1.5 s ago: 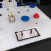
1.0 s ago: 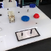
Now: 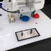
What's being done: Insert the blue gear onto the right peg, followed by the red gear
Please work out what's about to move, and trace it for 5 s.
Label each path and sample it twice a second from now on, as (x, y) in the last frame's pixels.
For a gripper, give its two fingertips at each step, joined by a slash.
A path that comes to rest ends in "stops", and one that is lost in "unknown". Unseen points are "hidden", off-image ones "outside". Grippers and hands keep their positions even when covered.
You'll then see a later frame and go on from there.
blue gear: (25, 18) (26, 18) (26, 18) (27, 18) (29, 19) (32, 20) (33, 22) (32, 27) (32, 31) (32, 32) (31, 33)
gripper: (17, 19)/(30, 18) (16, 20)/(29, 19) (18, 20)/(26, 20) (19, 19)/(28, 19) (21, 19)/(31, 18) (24, 21)/(34, 20) (24, 23)/(35, 22) (22, 29)/(34, 28) (21, 34)/(33, 33) (22, 35)/(33, 34) (21, 32)/(38, 30)

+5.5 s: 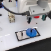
red gear: (36, 16) (36, 16) (36, 16) (36, 16) (36, 16) (36, 16) (37, 15) (37, 15) (38, 15) (38, 15) (37, 16)
gripper: (27, 22)/(43, 21) (33, 17)/(47, 16) (32, 15)/(44, 15) (29, 17)/(40, 16) (28, 18)/(39, 17) (29, 19)/(39, 18) (32, 18)/(37, 18) (34, 16)/(39, 15) (34, 15)/(40, 15) (33, 15)/(40, 15) (31, 17)/(38, 16)

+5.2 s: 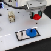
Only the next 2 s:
red gear: (37, 17) (35, 22) (33, 27) (32, 29) (32, 31)
gripper: (30, 18)/(38, 17) (27, 23)/(35, 22) (24, 30)/(32, 29) (23, 32)/(31, 31) (23, 34)/(31, 33)

